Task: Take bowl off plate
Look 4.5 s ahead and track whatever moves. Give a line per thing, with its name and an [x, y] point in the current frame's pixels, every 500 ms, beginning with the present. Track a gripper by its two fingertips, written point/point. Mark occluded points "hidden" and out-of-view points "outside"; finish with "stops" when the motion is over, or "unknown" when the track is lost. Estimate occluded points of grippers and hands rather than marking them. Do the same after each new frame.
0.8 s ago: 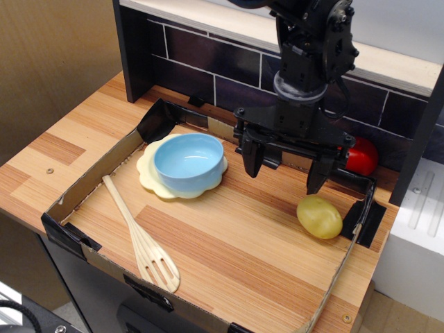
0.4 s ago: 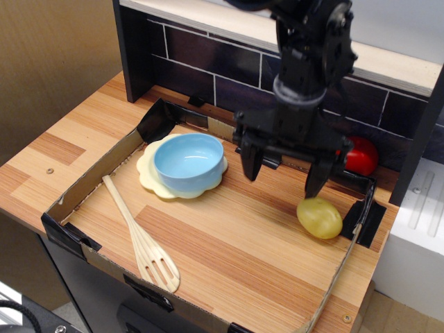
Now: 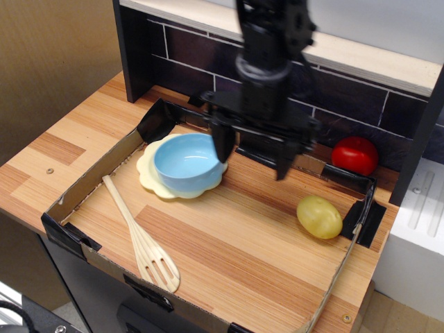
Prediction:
light blue bowl: [189, 162] [189, 162] [189, 162] [189, 162] [190, 162] [183, 160] [208, 214] [232, 264] [235, 271] [235, 271]
black robot gripper: [223, 162]/[280, 180] [200, 155]/[251, 174] [193, 158]/[240, 180] [203, 169]/[233, 184] [209, 173]/[221, 181] [205, 172]/[218, 180] [229, 232]/[243, 242] [252, 287]/[268, 300] [237, 255]/[280, 280] [219, 202]/[280, 229]

